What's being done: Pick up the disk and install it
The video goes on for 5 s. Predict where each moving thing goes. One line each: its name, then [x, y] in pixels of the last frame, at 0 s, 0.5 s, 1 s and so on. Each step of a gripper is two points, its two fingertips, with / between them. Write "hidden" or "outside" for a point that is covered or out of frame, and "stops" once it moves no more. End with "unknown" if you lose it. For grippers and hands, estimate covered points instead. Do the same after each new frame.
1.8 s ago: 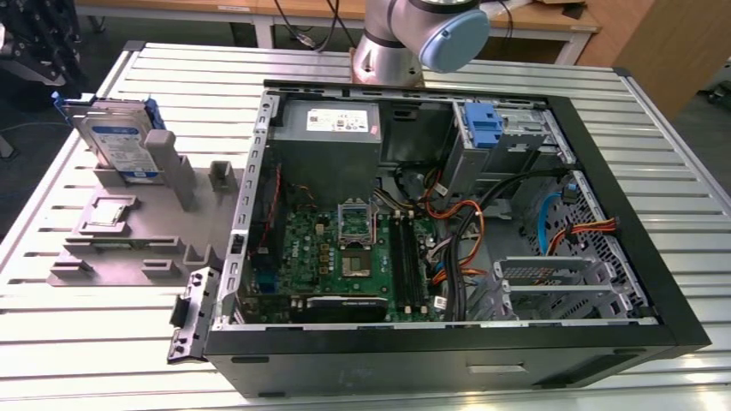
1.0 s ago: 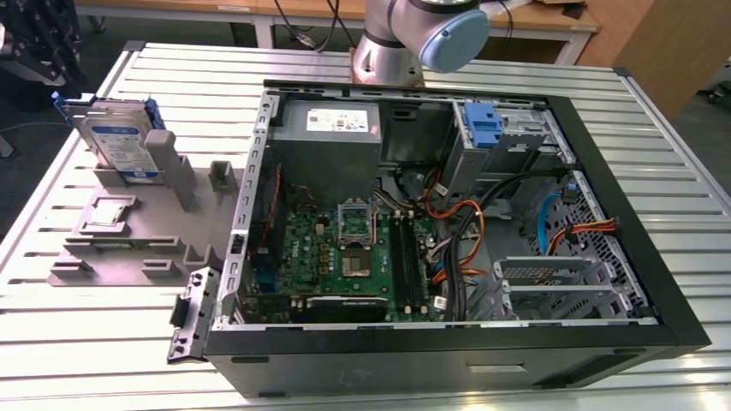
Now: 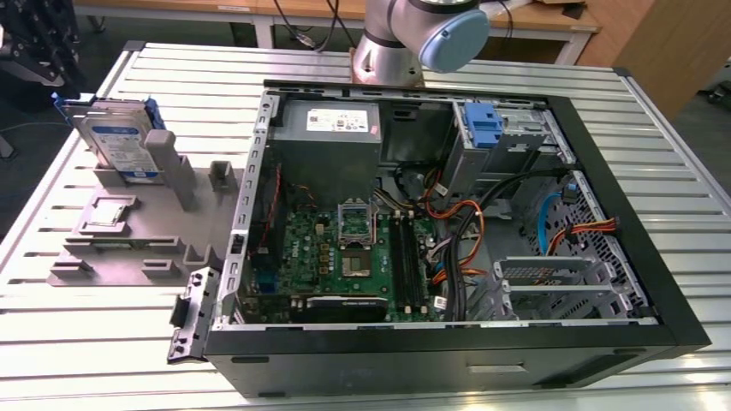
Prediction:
black robot gripper: [71, 97]/[81, 85] [71, 103]/[82, 88] [72, 108]/[83, 91] [73, 114]/[84, 95] [74, 119]/[85, 98] [77, 122]/[88, 101] [80, 125]/[90, 104] [82, 128]/[93, 106] [85, 130]/[95, 108] stops

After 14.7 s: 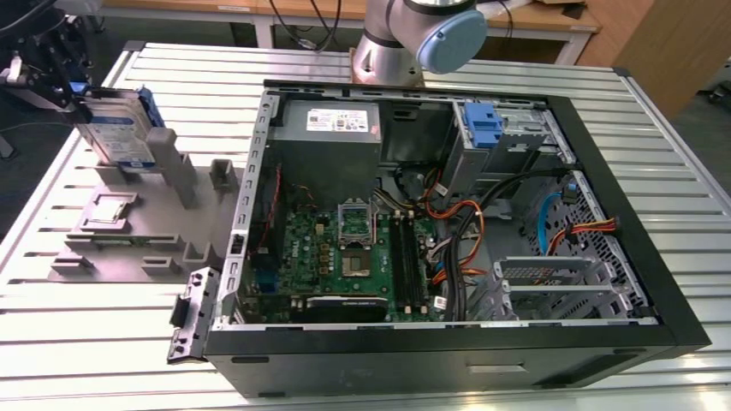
hard disk in blue caddy: [117, 128] [116, 126] [115, 124] [114, 121] [113, 119] [112, 117] stops
black robot gripper: [87, 123]/[91, 112] [85, 120]/[90, 109] [84, 118]/[89, 107] [83, 116]/[87, 105] [81, 113]/[86, 102] [80, 111]/[84, 99] [79, 110]/[83, 98] stops

